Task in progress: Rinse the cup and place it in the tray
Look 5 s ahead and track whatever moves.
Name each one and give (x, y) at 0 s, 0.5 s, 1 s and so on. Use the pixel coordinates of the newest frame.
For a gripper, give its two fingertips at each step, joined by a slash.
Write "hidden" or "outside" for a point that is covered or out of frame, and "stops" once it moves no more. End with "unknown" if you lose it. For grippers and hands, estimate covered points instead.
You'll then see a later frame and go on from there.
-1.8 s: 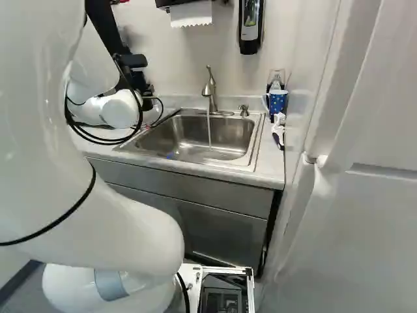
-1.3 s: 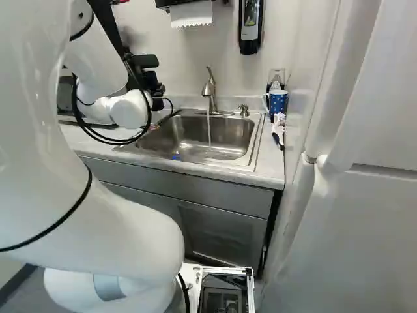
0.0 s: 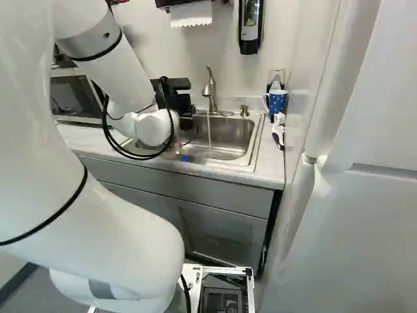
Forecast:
dark blue cup: (185, 114) (193, 120) (201, 125) (205, 125) stops
black robot gripper: (178, 109)/(194, 110) (186, 116)/(202, 116) (194, 121)/(209, 122) (198, 122)/(214, 123) stops

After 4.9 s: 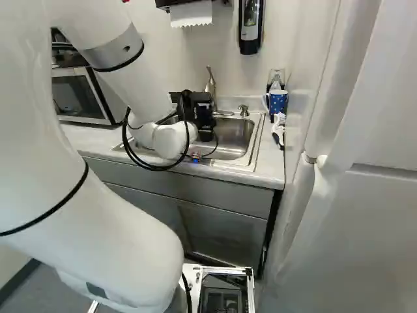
dark blue cup: (205, 125) (205, 125) (205, 125) (205, 125) (205, 125) (204, 124) (197, 121) (190, 117) (183, 113) (175, 106) (166, 102)
black robot gripper: (198, 122)/(214, 123) (198, 122)/(214, 123) (198, 122)/(214, 123) (198, 122)/(214, 123) (198, 122)/(214, 123) (197, 121)/(212, 122) (190, 117)/(206, 117) (183, 112)/(199, 113) (176, 107)/(192, 108) (169, 100)/(184, 101) (158, 96)/(175, 96)

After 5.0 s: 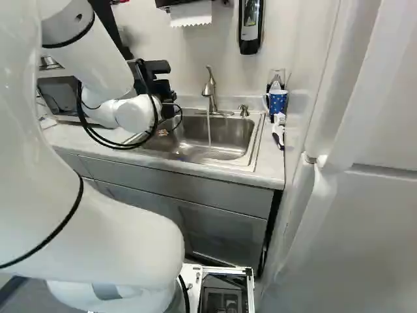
dark blue cup: (166, 102) (159, 99) (155, 98) (153, 97) (152, 96) (150, 94) (148, 93) (146, 90) (145, 88) stops
black robot gripper: (158, 96)/(175, 96) (151, 93)/(168, 93) (149, 91)/(165, 93) (149, 90)/(164, 96) (149, 88)/(163, 98) (150, 87)/(161, 99) (151, 86)/(158, 101) (152, 85)/(156, 101) (153, 84)/(153, 101) (154, 84)/(150, 100) (155, 84)/(148, 99)

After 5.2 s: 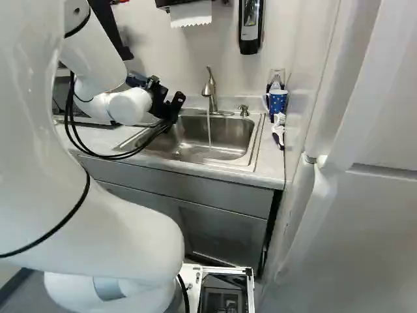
dark blue cup: (143, 85) (143, 85) (143, 86) (144, 88) (146, 90) (148, 92) (150, 95) (152, 96) (154, 97) stops
black robot gripper: (156, 83)/(147, 99) (156, 83)/(147, 99) (155, 83)/(149, 100) (153, 84)/(152, 101) (152, 85)/(156, 101) (151, 86)/(158, 101) (150, 87)/(161, 99) (149, 88)/(163, 98) (149, 90)/(165, 96) (149, 91)/(165, 93) (149, 92)/(165, 91)

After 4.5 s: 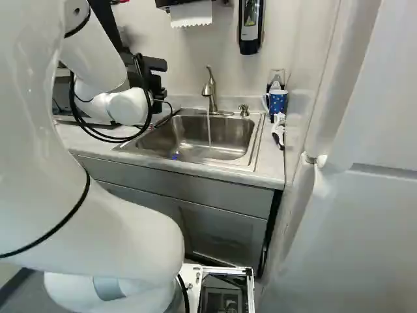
dark blue cup: (155, 98) (156, 98) (156, 96) (152, 95) (150, 94) (150, 97) (150, 104) stops
black robot gripper: (149, 91)/(165, 93) (149, 92)/(165, 91) (149, 90)/(165, 89) (145, 89)/(162, 88) (143, 89)/(159, 88) (142, 92)/(159, 92) (143, 99)/(160, 98) (144, 100)/(160, 100) (144, 100)/(160, 100) (141, 98)/(162, 97) (139, 96)/(164, 95)

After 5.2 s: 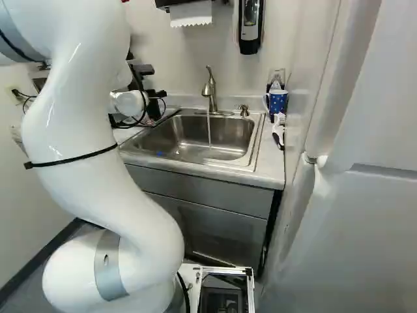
black robot gripper: (137, 95)/(165, 94) (137, 88)/(165, 87) (142, 81)/(170, 80) (149, 76)/(177, 74) (156, 70)/(184, 69) (162, 64)/(191, 63) (168, 59)/(197, 58) (172, 58)/(201, 58) (176, 59)/(205, 58) (180, 59)/(209, 59) (182, 59)/(210, 59)

